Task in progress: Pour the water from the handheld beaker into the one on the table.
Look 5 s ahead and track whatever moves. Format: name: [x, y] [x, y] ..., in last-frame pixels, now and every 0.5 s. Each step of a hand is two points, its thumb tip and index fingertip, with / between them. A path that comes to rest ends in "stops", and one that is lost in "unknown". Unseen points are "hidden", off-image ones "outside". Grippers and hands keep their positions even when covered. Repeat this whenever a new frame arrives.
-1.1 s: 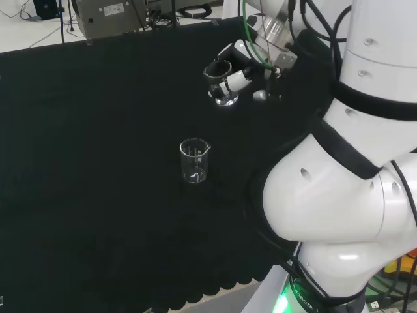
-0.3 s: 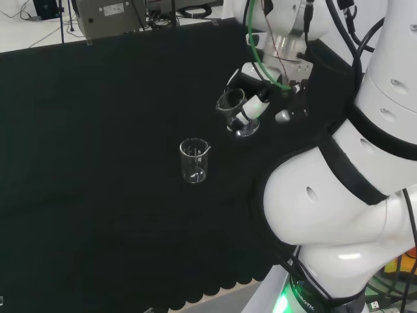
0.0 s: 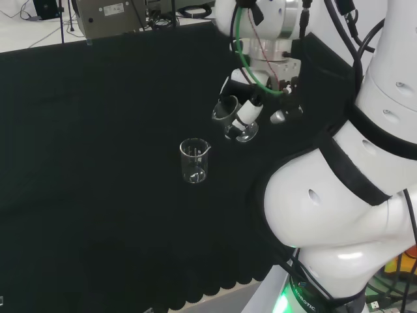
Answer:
clear glass beaker: [235, 119] [228, 126] [224, 127] [223, 126] [221, 126] [226, 135] [223, 132] [221, 130] [220, 129] hidden hidden
five-fingered robot hand: [229, 136]/[220, 106] [223, 144]/[213, 115] [220, 145]/[210, 117] [219, 144]/[210, 117] [218, 143]/[210, 117] [221, 153]/[215, 125] [219, 153]/[213, 125] [218, 153]/[211, 125] [217, 149]/[210, 124] [216, 143]/[210, 121] [216, 142]/[210, 120]

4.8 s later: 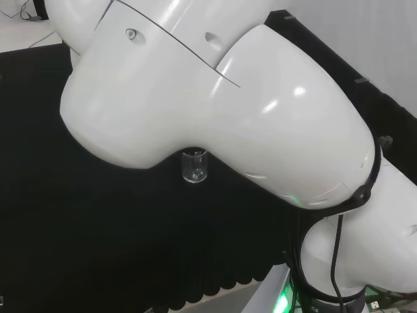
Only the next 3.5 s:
five-fingered robot hand: [216, 142]/[210, 121] [216, 142]/[210, 120] [216, 141]/[210, 119] [216, 140]/[210, 118] [216, 139]/[210, 117] [217, 138]/[210, 116] [218, 136]/[212, 112] [220, 134]/[214, 108]

